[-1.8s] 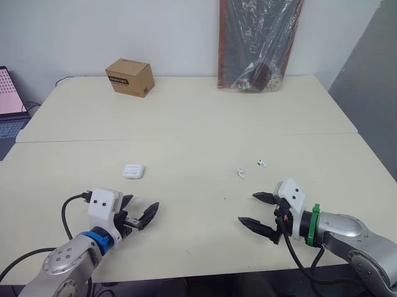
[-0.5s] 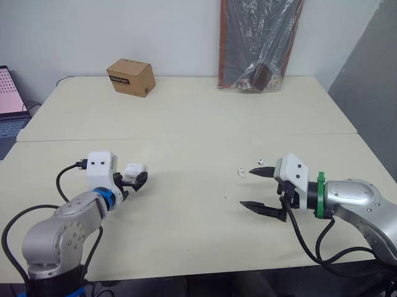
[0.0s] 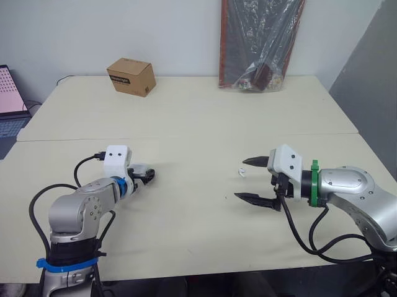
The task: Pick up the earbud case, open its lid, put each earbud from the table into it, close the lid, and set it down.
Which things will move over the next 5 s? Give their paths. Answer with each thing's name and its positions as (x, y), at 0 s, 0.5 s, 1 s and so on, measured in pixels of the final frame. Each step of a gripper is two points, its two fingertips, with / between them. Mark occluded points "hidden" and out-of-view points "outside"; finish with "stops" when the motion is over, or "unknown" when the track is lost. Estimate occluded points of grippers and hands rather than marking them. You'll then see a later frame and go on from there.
white earbud case: (138, 171) (138, 170) (140, 170) (154, 160) (171, 149) (190, 142) (203, 143) (206, 143) (206, 144) (210, 146) (218, 156)
left gripper: (127, 168)/(154, 170) (128, 168)/(155, 170) (130, 168)/(152, 170) (146, 157)/(164, 164) (164, 142)/(181, 155) (185, 132)/(198, 152) (201, 131)/(210, 155) (204, 131)/(211, 157) (204, 132)/(212, 158) (196, 140)/(207, 164) (189, 148)/(200, 168)
right gripper: (242, 162)/(234, 194) (239, 161)/(231, 192) (237, 159)/(228, 190) (234, 153)/(222, 178) (230, 146)/(216, 164) (222, 143)/(209, 153) (211, 145)/(203, 148) (208, 145)/(200, 148) (207, 147)/(202, 150) (211, 149)/(206, 152) (220, 156)/(215, 163)

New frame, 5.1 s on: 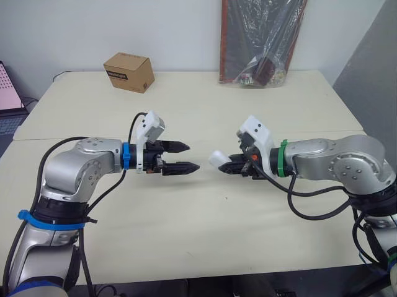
white earbud case: (220, 160) (205, 166) (200, 171) (201, 171) (202, 171) (202, 171) (201, 167) (200, 163) (197, 162) stops
left gripper: (190, 148)/(200, 167) (202, 157)/(207, 185) (203, 164)/(207, 187) (203, 166)/(207, 186) (203, 168)/(208, 184) (203, 168)/(208, 184) (205, 165)/(209, 177) (206, 163)/(209, 172) stops
right gripper: (223, 159)/(218, 168) (210, 161)/(205, 174) (206, 166)/(200, 180) (207, 165)/(201, 179) (207, 165)/(202, 179) (208, 165)/(203, 179) (209, 150)/(203, 166) (213, 136)/(204, 152) (212, 141)/(202, 156) (207, 148)/(197, 163) (205, 149)/(195, 165)

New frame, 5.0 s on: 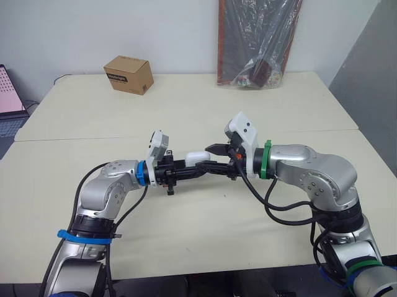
white earbud case: (198, 160) (199, 167) (191, 159) (185, 153) (186, 154) (187, 155) stops
white earbud: hidden hidden hidden (241, 173) hidden hidden hidden hidden (268, 206) stops
left gripper: (205, 162)/(209, 170) (207, 171)/(211, 179) (201, 163)/(205, 170) (197, 158)/(200, 165) (197, 158)/(200, 166) (198, 160)/(201, 167) stops
right gripper: (205, 149)/(195, 165) (205, 145)/(195, 161) (227, 149)/(218, 164) (246, 156)/(236, 168) (244, 162)/(234, 172) (243, 167)/(233, 175) (243, 170)/(239, 174) (253, 178)/(250, 184) (266, 200)/(266, 210) (266, 197)/(267, 213) (265, 196)/(266, 215)

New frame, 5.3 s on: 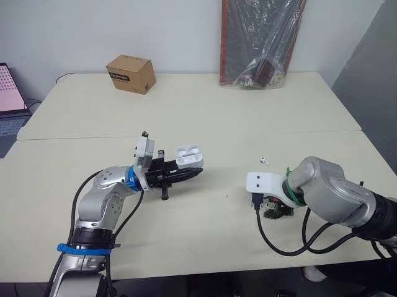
white earbud case: (189, 158) (189, 158) (189, 158) (189, 158) (189, 158) (187, 153) (189, 149) (190, 144) (189, 139) (191, 134) (193, 128)
white earbud: (270, 206) (269, 206) (269, 205) hidden hidden (222, 190) (203, 156) (187, 130) (184, 130) (184, 129) (185, 126)
left gripper: (200, 162)/(203, 170) (200, 162)/(203, 170) (200, 162)/(203, 169) (200, 162)/(203, 169) (200, 161)/(203, 169) (198, 155)/(201, 162) (199, 150)/(203, 157) (199, 145)/(203, 151) (198, 139)/(202, 145) (200, 135)/(204, 141) (202, 130)/(207, 136)
right gripper: (264, 197)/(264, 216) (265, 198)/(263, 214) (265, 200)/(263, 212) (265, 203)/(264, 210) (266, 201)/(265, 207) (230, 189)/(228, 195) (204, 151)/(200, 156) (190, 124)/(184, 128) (187, 125)/(181, 129) (187, 124)/(180, 128) (188, 120)/(179, 125)

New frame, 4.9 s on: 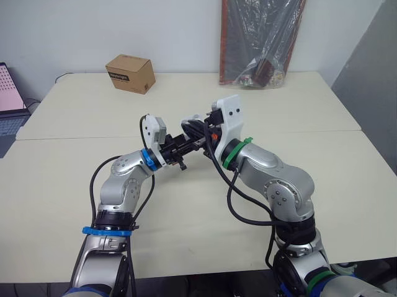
white earbud case: (194, 128) (192, 126) (190, 130) (188, 141) (189, 143) stops
white earbud: (185, 126) hidden hidden (183, 142) (183, 145) stops
white earbud: hidden hidden hidden (262, 162) hidden hidden hidden hidden hidden hidden (252, 206)
left gripper: (202, 130)/(207, 136) (201, 128)/(206, 135) (199, 133)/(204, 139) (199, 143)/(203, 150) (200, 146)/(204, 153) stops
right gripper: (187, 121)/(181, 124) (192, 118)/(177, 125) (214, 123)/(202, 131) (250, 138)/(239, 147) (259, 147)/(249, 155) (267, 155)/(256, 161) (265, 157)/(258, 161) (262, 170)/(258, 174) (258, 182)/(255, 189) (254, 186)/(253, 199) (250, 191)/(250, 208)

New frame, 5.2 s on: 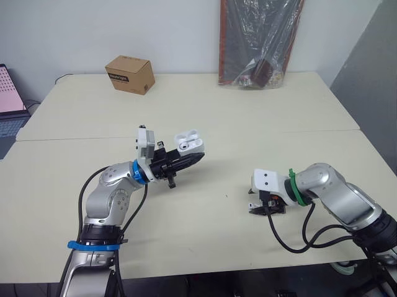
white earbud: (252, 206) (252, 206) (252, 206) hidden hidden (223, 170) (207, 145) (196, 129) (197, 131) (197, 133) (195, 134)
right gripper: (248, 192)/(249, 212) (249, 195)/(249, 213) (251, 198)/(249, 215) (251, 201)/(249, 212) (250, 204)/(249, 210) (234, 181)/(231, 187) (206, 141)/(202, 147) (196, 125)/(191, 130) (196, 126)/(191, 132) (197, 126)/(191, 136) (201, 125)/(187, 143)

